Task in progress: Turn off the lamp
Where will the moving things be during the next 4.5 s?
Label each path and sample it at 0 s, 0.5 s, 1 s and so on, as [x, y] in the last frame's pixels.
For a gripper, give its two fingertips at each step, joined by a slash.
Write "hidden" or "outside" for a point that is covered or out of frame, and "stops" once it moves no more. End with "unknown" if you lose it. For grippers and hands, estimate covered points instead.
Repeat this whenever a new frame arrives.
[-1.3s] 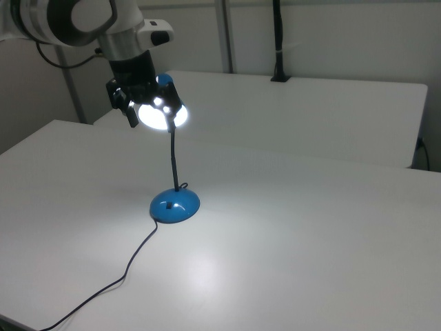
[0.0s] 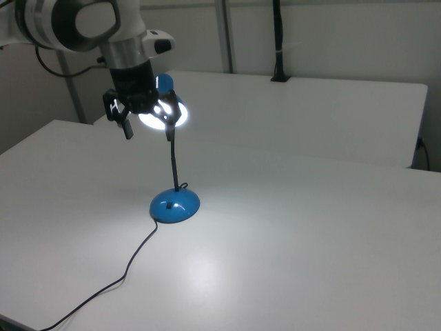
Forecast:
gripper: [170, 139]/[133, 138] [178, 164]/[140, 164] [176, 193]/[158, 193] [172, 203]/[171, 203] [172, 203]/[171, 203] [170, 206]/[170, 206] [168, 209]/[168, 209] [155, 231]/[155, 231] [142, 218]/[135, 217] [160, 158]/[128, 155]

